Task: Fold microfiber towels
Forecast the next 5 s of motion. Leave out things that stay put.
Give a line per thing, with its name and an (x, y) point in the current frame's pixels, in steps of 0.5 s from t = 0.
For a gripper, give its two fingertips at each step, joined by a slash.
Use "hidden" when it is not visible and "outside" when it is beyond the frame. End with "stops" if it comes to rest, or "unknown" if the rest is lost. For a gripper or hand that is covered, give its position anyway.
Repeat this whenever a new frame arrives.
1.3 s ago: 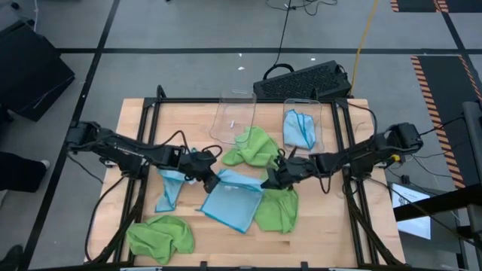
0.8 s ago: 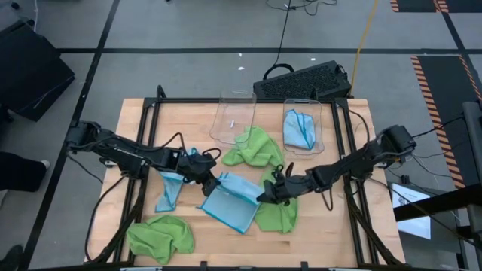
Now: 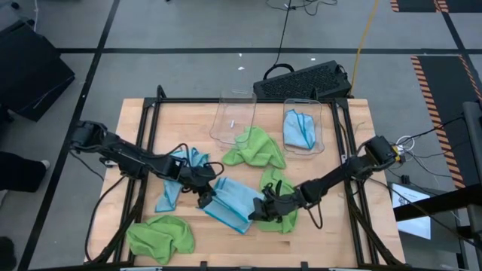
robot's left gripper: (215, 194)/(215, 194) (212, 198)/(212, 199) (210, 203)/(210, 204) (209, 203)/(210, 206) (203, 204)/(205, 209) (205, 198)/(208, 204) (215, 197)/(218, 202) (214, 206)/(216, 209) (209, 212)/(212, 216) (212, 206)/(213, 208) (216, 211)/(216, 211)
robot's right gripper: (248, 219)/(249, 219) (247, 220)/(247, 220) (245, 229)/(245, 229) (244, 229)/(247, 229) (245, 236)/(254, 238) (246, 233)/(253, 234) (245, 228)/(252, 229) (233, 197)/(237, 197) (228, 183)/(228, 183) (224, 194)/(224, 194) (228, 191)/(228, 191)

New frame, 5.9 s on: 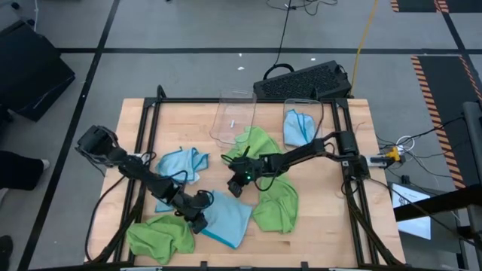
robot's left gripper: (204, 226)/(205, 227) (209, 215)/(211, 218) (209, 215)/(210, 219) (202, 212)/(204, 217) (208, 224)/(209, 228) (202, 222)/(204, 227) (205, 218)/(206, 223) (206, 206)/(207, 211) (209, 217)/(205, 232) (228, 244)/(222, 256) (231, 234)/(226, 244)
robot's right gripper: (228, 184)/(228, 184) (232, 193)/(233, 192) (237, 211)/(241, 209) (243, 205)/(250, 202) (244, 211)/(253, 205) (244, 215)/(251, 209) (249, 215)/(250, 215) (246, 212)/(246, 212) (236, 214)/(236, 214) (236, 210)/(237, 210) (236, 208)/(236, 208)

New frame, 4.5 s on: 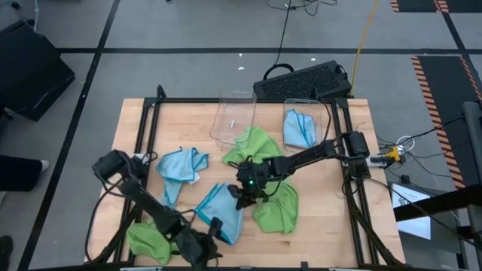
blue microfiber towel: (222, 212) (222, 211) (222, 211) (226, 217) (228, 218) (228, 217) (229, 216) (228, 217) (228, 218) (228, 218) (227, 221)
robot's left gripper: (228, 244)/(222, 256) (231, 234)/(226, 244) (232, 238)/(232, 240) (225, 237)/(225, 237) (217, 234)/(217, 234) (212, 230)/(212, 230) (212, 231)/(212, 231) (211, 233)/(211, 233) stops
robot's right gripper: (236, 210)/(237, 210) (236, 208)/(236, 208) (236, 208)/(236, 209) (240, 220)/(240, 220) (238, 222)/(239, 222) (241, 224)/(245, 220) (256, 235)/(251, 218) (247, 243)/(241, 227) (243, 244)/(238, 233) (240, 239)/(239, 238) (237, 237)/(237, 236)

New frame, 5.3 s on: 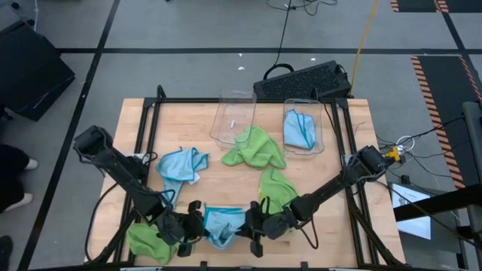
blue microfiber towel: (224, 225) (224, 223) (225, 221) (225, 218) (225, 216) stops
robot's left gripper: (209, 236)/(209, 236) (204, 228)/(204, 228) (205, 218)/(205, 218) (210, 209)/(210, 209) (208, 201)/(210, 207) (202, 193)/(204, 200) (219, 212)/(220, 220) (219, 203)/(220, 211) stops
robot's right gripper: (235, 232)/(235, 232) (239, 229)/(239, 229) (239, 218)/(239, 218) (240, 213)/(241, 212) (239, 213)/(243, 209) (243, 211)/(249, 207) (249, 219)/(255, 219) (247, 226)/(257, 228) (242, 223)/(253, 226) (238, 218)/(249, 221) (237, 211)/(244, 213)

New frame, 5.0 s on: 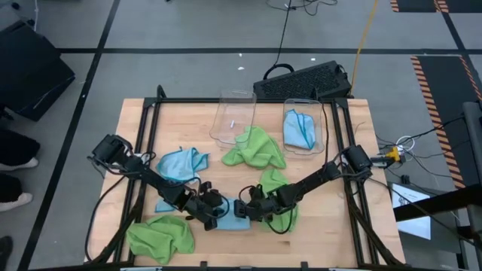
blue microfiber towel: (227, 213) (229, 210) (237, 192) (246, 179) (257, 169) (269, 159) (284, 147) (306, 130) (311, 126) (306, 131) (302, 134)
green microfiber towel: (277, 202) (276, 199) (278, 194) stops
robot's left gripper: (221, 203)/(223, 211) (220, 202)/(221, 210) (202, 173)/(205, 181) (197, 165)/(201, 172) (217, 177)/(221, 189) (215, 193)/(220, 202) (212, 194)/(217, 202) (211, 195)/(217, 200) (212, 191)/(219, 195) (213, 188)/(220, 191) (214, 185)/(221, 188)
robot's right gripper: (237, 211)/(244, 213) (237, 208)/(238, 208) (236, 192)/(237, 192) (250, 174)/(250, 174) (242, 173)/(243, 173) (256, 164)/(256, 164) (286, 142)/(287, 142) (311, 127)/(311, 127) (313, 122)/(313, 121) (306, 132)/(306, 132) (304, 124)/(304, 122)

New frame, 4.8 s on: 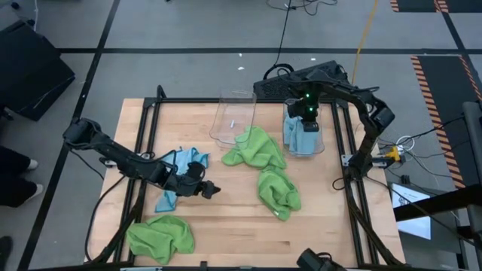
robot's left gripper: (213, 187)/(220, 190) (214, 183)/(222, 185) (214, 183)/(222, 185) (216, 184)/(223, 186) (217, 186)/(224, 187) (218, 186)/(224, 188) (206, 180)/(214, 182) (195, 176)/(198, 185) (189, 170)/(190, 186) (191, 172)/(192, 185) (191, 173)/(191, 176)
robot's right gripper: (308, 131)/(308, 130) (301, 121)/(300, 116) (298, 110)/(301, 99) (297, 118)/(301, 115) (300, 120)/(300, 120) (299, 116)/(299, 116) (300, 108)/(300, 108) (278, 121)/(278, 121) (268, 141)/(268, 141) (274, 149)/(274, 149) (279, 147)/(279, 147)

